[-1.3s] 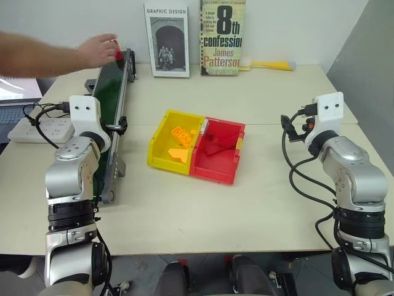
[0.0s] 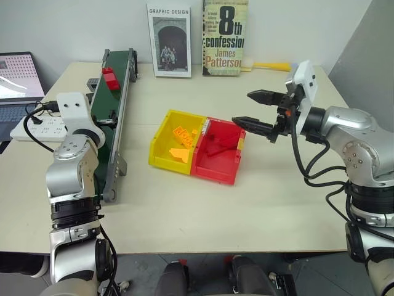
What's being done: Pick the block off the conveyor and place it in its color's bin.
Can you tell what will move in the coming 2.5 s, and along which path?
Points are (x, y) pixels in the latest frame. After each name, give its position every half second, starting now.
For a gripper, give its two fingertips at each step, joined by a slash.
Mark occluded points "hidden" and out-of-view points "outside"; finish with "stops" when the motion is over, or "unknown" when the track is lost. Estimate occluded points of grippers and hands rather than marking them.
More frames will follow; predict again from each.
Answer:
red toy block: (110, 78) (107, 93) (102, 108) (99, 121) (144, 125) (202, 128)
left gripper: (113, 112)/(81, 112) (115, 114)/(83, 114) (115, 115)/(85, 115) (108, 118)/(90, 120) (155, 125)/(143, 122) (216, 133)/(207, 124)
right gripper: (231, 119)/(247, 94) (226, 124)/(239, 97) (224, 127)/(237, 98) (224, 127)/(236, 99) (234, 140)/(246, 111) (247, 157)/(259, 127)

